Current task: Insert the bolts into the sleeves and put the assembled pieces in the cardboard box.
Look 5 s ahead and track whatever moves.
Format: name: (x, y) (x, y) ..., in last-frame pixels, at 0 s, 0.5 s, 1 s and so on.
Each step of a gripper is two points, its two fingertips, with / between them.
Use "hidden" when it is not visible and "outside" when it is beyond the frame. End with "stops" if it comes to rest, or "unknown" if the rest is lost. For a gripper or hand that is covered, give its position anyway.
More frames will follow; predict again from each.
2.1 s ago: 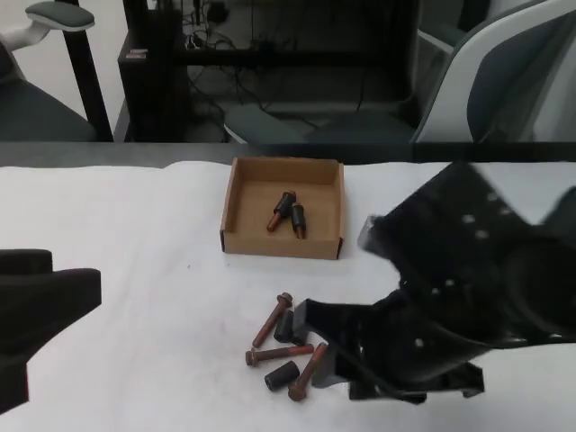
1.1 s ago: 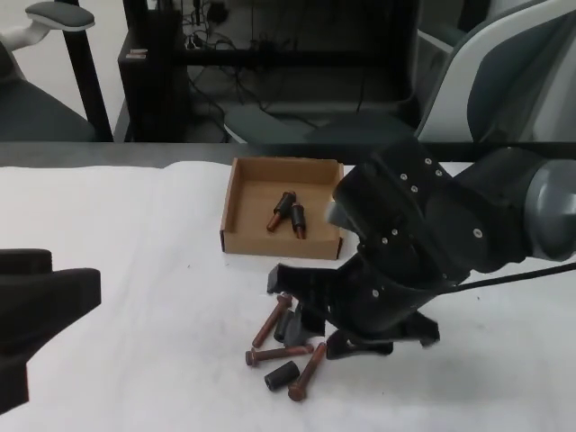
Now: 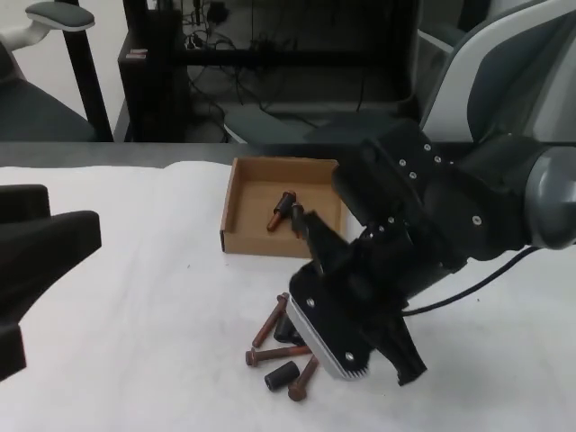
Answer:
rusty bolt: (307, 373) (307, 373) (307, 373) (307, 371) (308, 370) (309, 369) (311, 367) (312, 365) hidden (328, 291) (365, 295)
black sleeve: (282, 375) (280, 374) (278, 374) (275, 371) (271, 367) stops
robot's left gripper: (38, 204)/(88, 233) (17, 194)/(71, 219) (15, 191)/(70, 218) (9, 187)/(66, 217) (8, 186)/(65, 217) (6, 171)/(64, 202) outside/(52, 195) outside/(49, 192) (1, 177)/(57, 191) (12, 236)/(66, 250) (101, 304)/(145, 318)
robot's right gripper: (324, 349)/(296, 308) (328, 408)/(295, 370) (326, 417)/(292, 383) (322, 411)/(288, 378) (324, 388)/(297, 359) (329, 387)/(301, 360) (329, 384)/(321, 377) (337, 368)/(329, 360) (299, 280)/(299, 268) (317, 286)/(326, 281) (353, 291)/(364, 288)

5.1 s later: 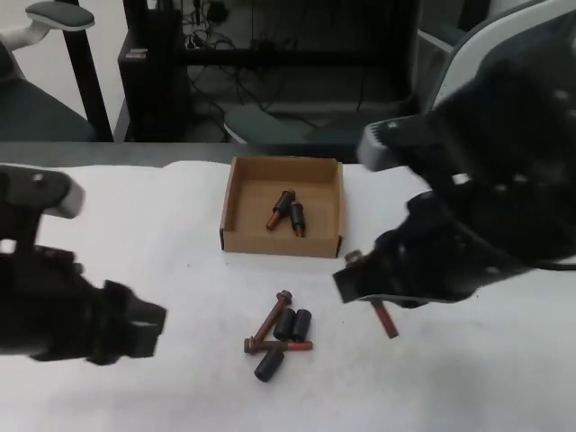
rusty bolt: (372, 293) (397, 286) (395, 283) (393, 281) (381, 274) (378, 272) (376, 270) (374, 268) (367, 224) (343, 188) (297, 167)
black sleeve: (269, 365) (269, 365) (269, 365) (269, 365) (269, 365) (269, 365) (269, 366) (268, 367) (261, 349) (260, 320) (269, 275)
robot's left gripper: (117, 306)/(159, 320) (195, 341)/(240, 355) (234, 352)/(273, 364) (247, 355)/(284, 366) (251, 363)/(287, 373) (258, 357)/(294, 367) (263, 365)/(294, 374) (266, 370)/(285, 375) (247, 369)/(266, 375) (272, 278)/(290, 287) (262, 256)/(278, 262)
robot's right gripper: (363, 288)/(373, 284) (388, 277)/(399, 273) (386, 271)/(396, 268) (386, 271)/(396, 268) (373, 263)/(383, 260) (370, 262)/(380, 259) (369, 263)/(379, 260) (367, 258)/(377, 255) (376, 238)/(386, 236) (344, 145)/(353, 147) (296, 132)/(305, 136)

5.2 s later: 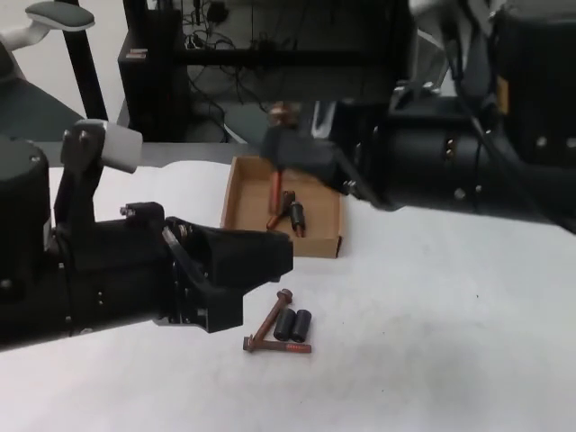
rusty bolt: (278, 158) (265, 165) (269, 162) (271, 162) (274, 157) (277, 150) (278, 145) (266, 159) (261, 168) (257, 191) hidden
black sleeve: (273, 257) (274, 257) (273, 254) (268, 244) (265, 236) (265, 229) (265, 225) (262, 220) (260, 221) (257, 221) hidden
robot's left gripper: (268, 247)/(284, 255) (269, 247)/(285, 254) (267, 245)/(284, 250) (265, 239)/(281, 245) (255, 230)/(272, 235) (257, 219)/(274, 223) (257, 217)/(274, 221) (257, 213)/(274, 218) (252, 206)/(269, 211) (251, 210)/(268, 217) (250, 213)/(268, 220)
robot's right gripper: (274, 144)/(283, 147) (262, 149)/(272, 152) (265, 147)/(275, 149) (265, 147)/(275, 149) (268, 145)/(278, 147) (277, 136)/(287, 138) (276, 130)/(286, 134) (262, 146)/(272, 149) (241, 173)/(253, 173) (236, 188)/(249, 187) (177, 196)/(257, 192)

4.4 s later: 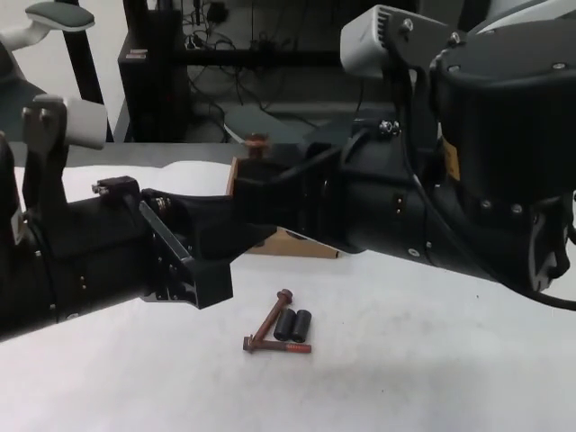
rusty bolt: (257, 191) hidden (253, 206) (240, 219) (216, 226) (230, 217) (264, 190) (255, 209) (251, 216) stops
black sleeve: (257, 221) hidden hidden hidden (218, 218) (232, 210) (267, 184) (259, 205) (256, 212) stops
bolt with black sleeve: hidden hidden hidden (298, 219) (298, 219) (298, 219) (297, 220) (293, 222) (288, 223) stops
robot's left gripper: (251, 210)/(268, 216) (250, 213)/(268, 220) (247, 205)/(265, 213) (234, 195)/(253, 204) (211, 197)/(231, 207) (238, 193)/(254, 199) (275, 173)/(290, 177) (257, 207)/(271, 210) (248, 193)/(289, 197) (236, 180)/(273, 191) (168, 248)/(212, 265)
robot's right gripper: (237, 188)/(249, 187) (181, 197)/(257, 192) (187, 187)/(264, 185) (191, 180)/(267, 179) (289, 203)/(364, 192) (474, 337)/(483, 330) (466, 286)/(468, 285) (460, 266)/(462, 265) (459, 267)/(461, 266) (499, 228)/(500, 227) (518, 297)/(519, 297)

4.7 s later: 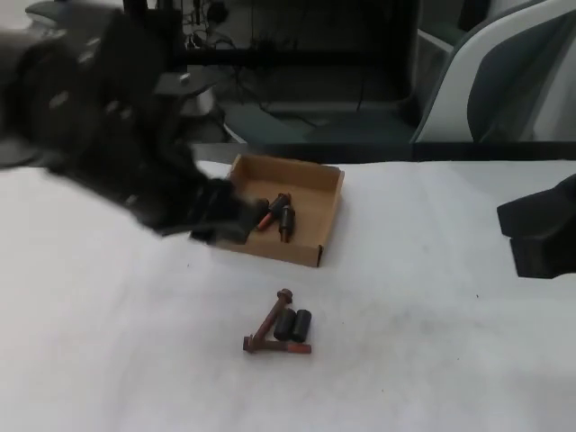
robot's left gripper: (210, 223)/(249, 235) (158, 284)/(200, 308) (152, 319)/(192, 341) (159, 284)/(200, 301) (165, 287)/(204, 305) (172, 275)/(210, 294) (174, 257)/(212, 277) (169, 249)/(207, 274) (159, 242)/(197, 272) (146, 244)/(188, 273) (134, 235)/(178, 264)
robot's right gripper: (515, 215)/(517, 215) (510, 353)/(511, 353) (492, 352)/(493, 351) (402, 355)/(425, 349) (283, 393)/(326, 364) (279, 345)/(278, 287) (272, 355)/(265, 295) (273, 397)/(265, 347) (263, 380)/(257, 331) (274, 368)/(270, 320) (274, 372)/(269, 327)

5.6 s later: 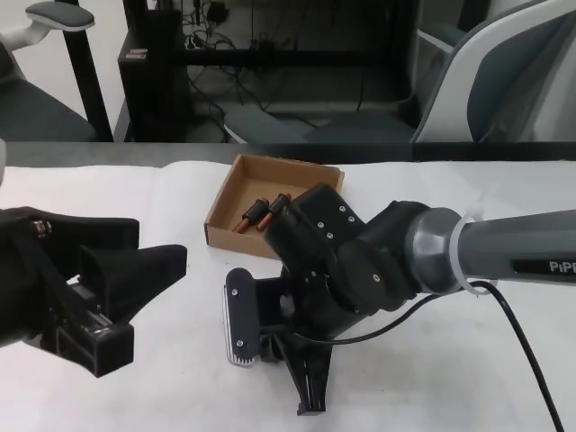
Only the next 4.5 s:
rusty bolt: hidden hidden hidden (337, 191) (436, 259) (440, 258) stops
robot's left gripper: (130, 233)/(175, 262) (130, 232)/(175, 262) (130, 232)/(175, 262) (154, 275)/(190, 294) (242, 251)/(280, 262) (284, 279)/(322, 285) (286, 309)/(323, 314) (283, 307)/(319, 312) (274, 299)/(307, 307) (274, 298)/(307, 308)
robot's right gripper: (271, 359)/(270, 346) (272, 336)/(272, 326) (255, 238)/(260, 228) (328, 189)/(337, 181) (424, 249)/(434, 241) (432, 248)/(442, 240) stops

